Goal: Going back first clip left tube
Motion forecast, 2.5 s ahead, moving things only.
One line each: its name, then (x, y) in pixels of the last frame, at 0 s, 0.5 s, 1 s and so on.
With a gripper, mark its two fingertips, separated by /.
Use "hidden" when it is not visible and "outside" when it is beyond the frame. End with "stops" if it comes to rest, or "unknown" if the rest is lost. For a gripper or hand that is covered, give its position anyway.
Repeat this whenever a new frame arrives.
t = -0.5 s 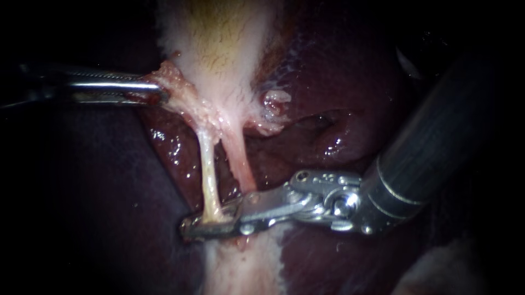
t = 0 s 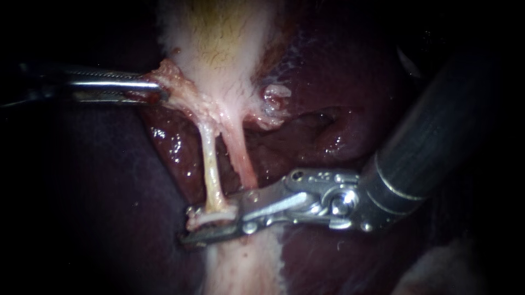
white surgical clip: (211, 218) (217, 197) (220, 192) (221, 192) (223, 192) (226, 193)
pale yellow tube: (211, 170) (214, 160) (216, 158) (217, 158) (219, 159) (222, 160)
right gripper: (189, 211)/(180, 241) (199, 177)/(191, 218) (232, 160)/(229, 206) (278, 148)/(278, 197) (314, 142)/(315, 193) (316, 143)/(317, 194)

